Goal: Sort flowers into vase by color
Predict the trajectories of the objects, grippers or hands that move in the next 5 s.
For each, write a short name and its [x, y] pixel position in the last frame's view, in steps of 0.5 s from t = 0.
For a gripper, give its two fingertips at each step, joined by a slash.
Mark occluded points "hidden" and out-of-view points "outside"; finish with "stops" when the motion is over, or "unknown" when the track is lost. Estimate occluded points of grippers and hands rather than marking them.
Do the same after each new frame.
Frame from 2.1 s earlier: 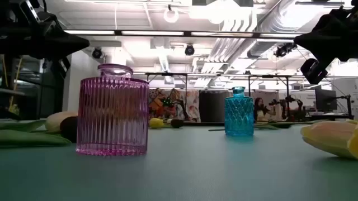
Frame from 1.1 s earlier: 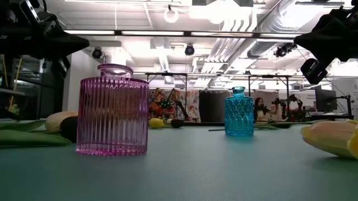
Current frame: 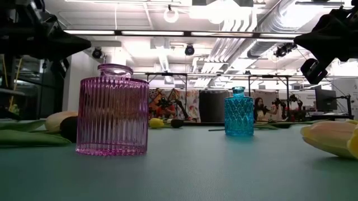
black tulip: [162, 124] [162, 124] [162, 124] [162, 124] [162, 124] [162, 124] [162, 124] [157, 123] [159, 84] [164, 36] [169, 17]
yellow tulip: [145, 123] [145, 123] [145, 123] [145, 123] [145, 123] [145, 123] [145, 123] [142, 123] [147, 87] [154, 42] [170, 58]
robot's left gripper: [91, 44]/[91, 44] [90, 36]/[90, 36] [129, 57]/[129, 57] [121, 98]/[122, 98] [120, 101]/[120, 101] [119, 107]/[123, 106] [116, 124]/[121, 125] [117, 128]/[118, 129] [123, 79]/[123, 79] [143, 38]/[143, 38] [151, 19]/[151, 19]

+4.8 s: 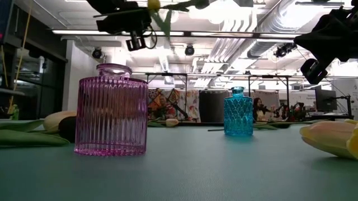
black tulip: [167, 7] [172, 32] [158, 32] [144, 32] [135, 36] [134, 44] [134, 52] [133, 57] stops
yellow tulip: [159, 15] [187, 123] [190, 125] [192, 126] stops
black tulip: [31, 135] [31, 135] [31, 135] [31, 135] [31, 135] [31, 135] [31, 135] [31, 135] [31, 135] [31, 135] [45, 76]
robot's left gripper: [145, 9]/[145, 9] [156, 35]/[156, 35] [164, 3]/[164, 3] [136, 39]/[136, 39] [132, 56]/[132, 56] [127, 71]/[127, 68] [116, 59]/[111, 41] [65, 57]/[53, 24] outside outside outside

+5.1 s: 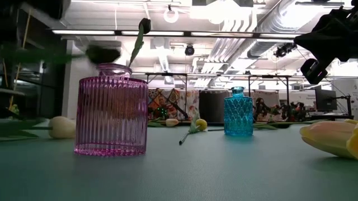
black tulip: [49, 56] [103, 21] [118, 19] [124, 24] [126, 30] [120, 36] stops
robot's left gripper: outside outside [122, 16]/[122, 16] [124, 32]/[124, 32] [127, 33]/[132, 26] [83, 26]/[81, 8] [53, 4]/outside [95, 25]/[101, 11] [103, 47]/[108, 44] [106, 50]/[111, 44] [106, 49]/[111, 44]
robot's right gripper: [296, 42]/[296, 42] [296, 42]/[296, 42] [296, 42]/[296, 42] [296, 42]/[296, 42] [296, 42]/[296, 42] [296, 42]/[296, 42] [295, 43]/[295, 43] [278, 48]/[278, 48] [247, 30]/[247, 30] [246, 92]/[256, 96] [251, 121]/[261, 123]

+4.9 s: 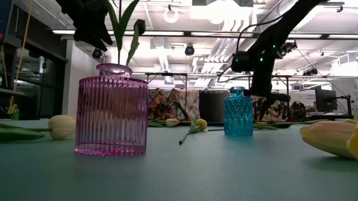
black tulip: [262, 127] [262, 127] [263, 126] [224, 64] [186, 15] [156, 18] [146, 20] [140, 22] [138, 31] [138, 43] [139, 45]
robot's left gripper: [106, 49]/[111, 44] [106, 49]/[111, 44] [106, 50]/[111, 44] [109, 46]/[114, 40] [121, 12]/[124, 1] outside outside stops
robot's right gripper: [249, 118]/[260, 121] [253, 127]/[263, 129] [256, 129]/[257, 130] [227, 88]/[227, 88] [184, 20]/[184, 20] [162, 13]/[162, 13] [152, 18]/[152, 18] [139, 26]/[139, 26] [134, 29]/[136, 34] [138, 29]/[142, 49] [182, 40]/[185, 60]

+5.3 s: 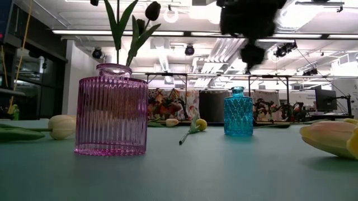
pale pink tulip: [335, 138] [335, 138] [335, 138] [318, 127] [275, 82] [230, 20] [230, 21] [229, 31] [230, 46] [234, 60] [234, 59]
robot's right gripper: [245, 46]/[243, 71] outside outside outside [266, 81]/[267, 81] [225, 11]/[225, 11] [228, 16]/[228, 16] [227, 25]/[227, 25] [224, 36]/[226, 39] [268, 29]/[274, 52] outside

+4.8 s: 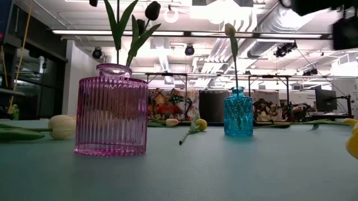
yellow tulip: [353, 143] [351, 142] [348, 141] [291, 102] [180, 10] [139, 11] [123, 22] [120, 32] [119, 41] [119, 45] [119, 45]
robot's left gripper: outside outside outside outside outside outside outside outside outside outside [130, 39]/[138, 30]
robot's right gripper: outside outside outside [332, 113]/[330, 112] [175, 7]/[175, 7] outside outside outside outside/[146, 27] [238, 4]/[221, 35] [275, 5]/[270, 37]

